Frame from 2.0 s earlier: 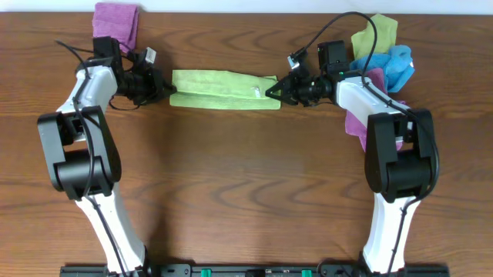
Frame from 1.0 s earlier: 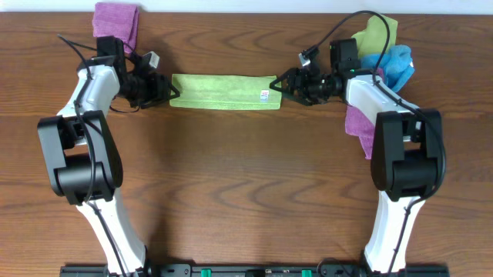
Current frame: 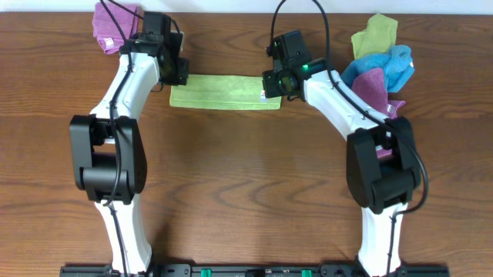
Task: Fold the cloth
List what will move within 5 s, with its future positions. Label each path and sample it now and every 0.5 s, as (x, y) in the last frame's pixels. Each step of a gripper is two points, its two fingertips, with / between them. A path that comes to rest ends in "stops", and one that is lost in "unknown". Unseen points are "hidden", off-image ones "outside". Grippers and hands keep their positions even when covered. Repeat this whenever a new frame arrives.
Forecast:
green cloth with white tag: (226, 92) (226, 93) (225, 109) (225, 112) (225, 115) (225, 118) (226, 117) (226, 116) (230, 114) (236, 112) (242, 112)
robot's left gripper: (176, 74)/(177, 74) (182, 89)/(183, 89) (181, 112)/(182, 112) (181, 117)/(181, 117) (181, 117)/(182, 117) (182, 116)/(183, 116) (183, 115)/(183, 115) (184, 113)/(185, 113) (185, 113)/(185, 113) (212, 111)/(212, 111) (221, 106)/(221, 106)
robot's right gripper: (272, 84)/(272, 84) (270, 93)/(270, 93) (270, 108)/(270, 108) (264, 120)/(276, 119) (342, 90)/(359, 92) (288, 113)/(296, 116) (282, 120)/(293, 127) (273, 119)/(283, 126) (274, 119)/(274, 119) (264, 94)/(264, 94) (248, 100)/(248, 100)

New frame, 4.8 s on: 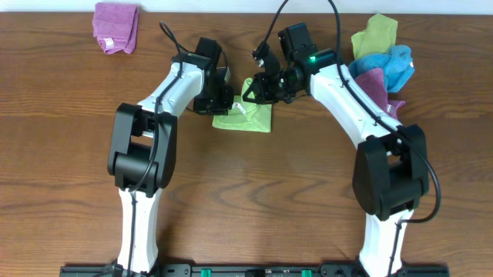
green cloth with white tag: (243, 112) (242, 112) (241, 112) (240, 112) (240, 112) (240, 113) (239, 113) (239, 113) (234, 114) (230, 115) (227, 115)
robot's left gripper: (226, 111)/(227, 111) (198, 64)/(199, 64) (180, 60)/(180, 60) (174, 91)/(189, 91) (202, 112)/(217, 110) (204, 112)/(221, 108) (210, 111)/(225, 106) (222, 114)/(225, 114) (211, 116)/(234, 111) (201, 117)/(225, 110) (189, 113)/(215, 107)
robot's right gripper: (244, 98)/(244, 98) (247, 104)/(247, 104) (212, 108)/(227, 103) (257, 99)/(263, 98) (284, 108)/(284, 108) (277, 117)/(277, 117) (269, 119)/(269, 119) (264, 120)/(264, 120) stops

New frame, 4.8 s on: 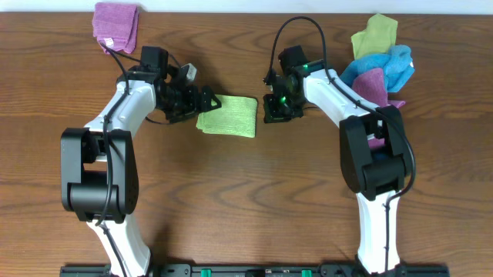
green cloth with white tag: (227, 115) (227, 115) (227, 115) (239, 118) (190, 24) hidden (113, 2) (122, 7) (115, 18) stops
robot's left gripper: (195, 112)/(220, 105) (188, 114)/(214, 108) (199, 116)/(222, 109) (221, 122)/(222, 122) (179, 17)/(180, 17) outside outside (113, 14)/outside (101, 29)/(88, 2) (107, 51)/(97, 22) (65, 53)/(91, 29)
robot's right gripper: (266, 121)/(266, 121) (266, 121)/(266, 121) (266, 121)/(266, 121) (267, 121)/(267, 121) (283, 115)/(283, 115) (284, 118)/(284, 118) (286, 126)/(286, 126) (285, 127)/(285, 127) (278, 130)/(278, 130) (274, 132)/(274, 132) (278, 101)/(278, 101)

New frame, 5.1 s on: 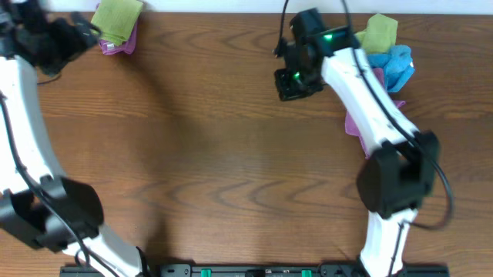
robot's left gripper: (72, 51)/(103, 33) (116, 123)/(161, 124) (139, 154)/(177, 156) (141, 167)/(178, 168) (123, 161)/(165, 165) (118, 167)/(158, 167) stops
robot's right gripper: (283, 94)/(283, 94) (341, 113)/(341, 113) (319, 159)/(360, 150) (319, 163)/(360, 155) (319, 164)/(360, 155) (319, 164)/(360, 155) (319, 164)/(360, 155) (319, 164)/(360, 155) (335, 168)/(378, 163) (357, 179)/(401, 180) (352, 184)/(394, 185)

